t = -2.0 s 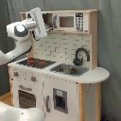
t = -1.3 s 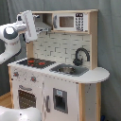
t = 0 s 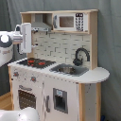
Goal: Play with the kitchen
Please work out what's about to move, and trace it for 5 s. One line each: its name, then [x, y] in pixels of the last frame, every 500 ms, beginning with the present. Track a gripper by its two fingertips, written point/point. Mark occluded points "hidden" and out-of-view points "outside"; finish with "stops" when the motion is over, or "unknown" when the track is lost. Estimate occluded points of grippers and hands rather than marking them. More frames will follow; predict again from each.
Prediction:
gripper: [38, 32]/[38, 44] [42, 36]/[40, 48] [48, 39]/[44, 50] [54, 43]/[48, 53] [59, 50]/[51, 58] [64, 59]/[54, 66] [64, 63]/[55, 69] [65, 63]/[56, 69] [66, 65]/[57, 71] [67, 68]/[57, 73] [62, 70]/[61, 71]

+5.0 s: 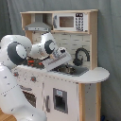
small silver pot: [67, 71] [69, 68] [65, 63] [57, 59] [43, 55] [38, 55] [35, 54] [34, 54] [33, 54] [31, 56] [30, 58]
gripper: [62, 70]/[61, 71] [60, 68]/[60, 68] [57, 63]/[57, 63] [49, 58]/[49, 58] [36, 55]/[36, 55] [30, 55]/[30, 55] [28, 55]/[28, 55] [27, 55]/[27, 55] [26, 55]/[26, 55] [24, 57]/[24, 57] [23, 58]/[23, 58]

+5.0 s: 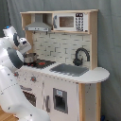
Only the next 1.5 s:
gripper: [23, 58]/[23, 58] [23, 58]/[23, 58] [27, 56]/[19, 60] [27, 49]/[19, 55]

